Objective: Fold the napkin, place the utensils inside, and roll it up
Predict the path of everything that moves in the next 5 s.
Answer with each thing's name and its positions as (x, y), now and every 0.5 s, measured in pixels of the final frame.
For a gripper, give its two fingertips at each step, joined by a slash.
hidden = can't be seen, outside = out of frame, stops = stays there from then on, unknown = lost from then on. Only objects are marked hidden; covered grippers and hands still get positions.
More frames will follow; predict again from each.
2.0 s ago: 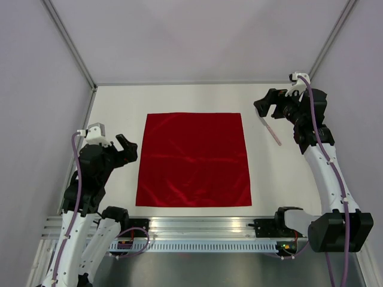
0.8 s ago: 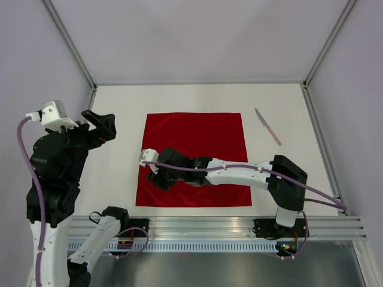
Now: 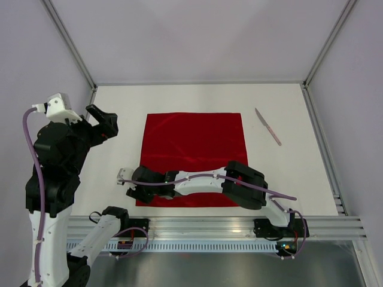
red cloth napkin: (194, 160) (194, 160) (194, 160) (193, 161) (192, 161) (192, 160) (196, 156) (202, 152) (206, 150) (207, 149) (209, 148)
robot's left gripper: (92, 123)/(115, 114) (92, 124)/(115, 115) (92, 125)/(115, 117) (92, 127)/(115, 118) (92, 127)/(115, 118) (94, 128)/(117, 119) (105, 132)/(126, 125) (113, 136)/(134, 130) (117, 138)/(137, 132) stops
robot's right gripper: (138, 199)/(141, 190) (134, 206)/(137, 197) (134, 205)/(137, 196) (134, 199)/(134, 199) (136, 196)/(136, 196) (133, 179)/(133, 179) (168, 143)/(168, 143) (192, 129)/(192, 129) (209, 120)/(209, 120) (219, 116)/(219, 116) (227, 113)/(227, 113)

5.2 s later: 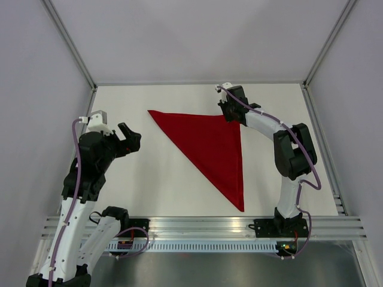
robot's right gripper: (228, 114)/(228, 114) (230, 115)/(230, 115) (232, 113)/(232, 113) (233, 114)/(233, 114) (235, 113)/(235, 113) (236, 113)/(236, 113) (233, 110)/(244, 107) (272, 118)/(280, 116) (267, 131)/(277, 129) (270, 132)/(276, 130) (273, 131)/(273, 131)

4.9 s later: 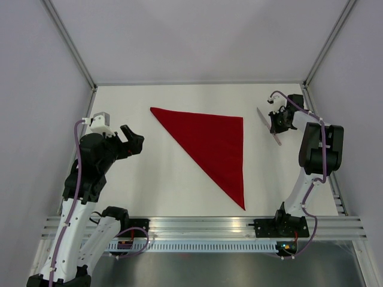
knife with pink handle: (269, 126) (267, 126) (233, 133) (203, 140) (194, 146) (193, 147) stops
robot's right gripper: (273, 131)/(273, 131) (271, 130)/(271, 130) (234, 128)/(234, 128) (206, 145)/(206, 145) (199, 149)/(199, 149) (198, 151)/(198, 151) (198, 153)/(198, 153) (197, 153)/(197, 153) (197, 153)/(197, 153) (197, 153)/(197, 153) (194, 152)/(198, 150)

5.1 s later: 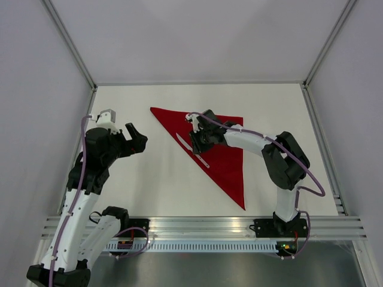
red cloth napkin: (211, 146) (211, 146) (211, 146) (211, 146) (211, 146) (211, 146) (210, 146) (210, 145) (209, 143) (208, 141) (206, 138)
robot's left gripper: (127, 142)/(146, 138) (174, 155)/(191, 164) (216, 189)/(226, 209) (238, 195)/(245, 214) (240, 201)/(244, 215) (243, 203)/(246, 212) (243, 203)/(245, 208) (244, 201)/(244, 201) (243, 181)/(243, 181) (221, 160)/(221, 160) (204, 145)/(204, 145)
robot's right gripper: (194, 151)/(199, 149) (238, 100)/(244, 99) (250, 105)/(255, 105) stops

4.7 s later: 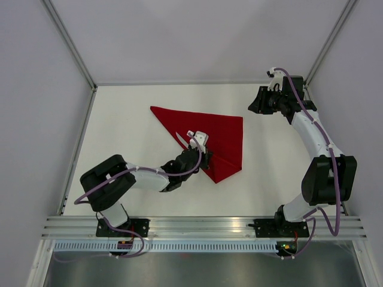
robot's left gripper: (213, 152)/(213, 152) (199, 138)/(199, 138) (190, 133)/(190, 133) (185, 131)/(185, 131) (182, 131)/(182, 131) (180, 131)/(180, 131) (174, 131)/(183, 129) (144, 111)/(154, 105) (149, 118)/(155, 112) (153, 112)/(155, 109) (157, 111)/(157, 111)
robot's right gripper: (250, 107)/(254, 107) (249, 107)/(254, 107) (249, 109)/(254, 108) (249, 109)/(253, 109) (247, 111)/(252, 111) (247, 112)/(252, 112) (247, 113)/(251, 113) (245, 114)/(249, 114) stops

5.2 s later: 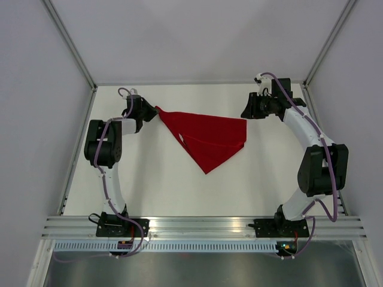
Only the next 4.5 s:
red cloth napkin: (206, 136) (208, 136) (208, 137) (208, 138) (209, 138) (209, 138) (211, 140) (217, 143) (219, 146) (220, 147)
robot's left gripper: (159, 110)/(159, 110) (167, 106)/(167, 106) (176, 110)/(176, 110) (181, 114)/(181, 114) (183, 114)/(183, 114) (184, 115)/(184, 115) (192, 118)/(192, 118) (206, 144)/(206, 144) (206, 164)/(206, 164) (206, 165)/(209, 167)
robot's right gripper: (241, 115)/(246, 115) (217, 126)/(219, 125) (197, 136)/(198, 136) (183, 139)/(184, 138) (182, 142)/(183, 142) (181, 138)/(182, 138) (188, 128)/(189, 127) (218, 117)/(219, 116) (225, 131)/(226, 130) (228, 137)/(229, 136)

